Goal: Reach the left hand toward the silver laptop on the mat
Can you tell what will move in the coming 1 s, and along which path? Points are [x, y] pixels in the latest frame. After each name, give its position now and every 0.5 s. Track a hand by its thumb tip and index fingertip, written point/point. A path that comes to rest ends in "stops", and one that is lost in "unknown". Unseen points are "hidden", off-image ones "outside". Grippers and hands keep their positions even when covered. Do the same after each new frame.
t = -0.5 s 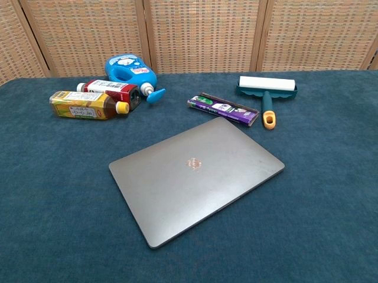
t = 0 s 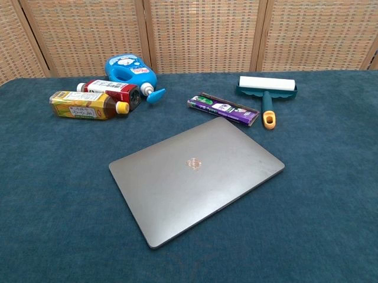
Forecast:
five-fingered robot hand: outside [76, 135]/[118, 117] [155, 157]/[188, 149]

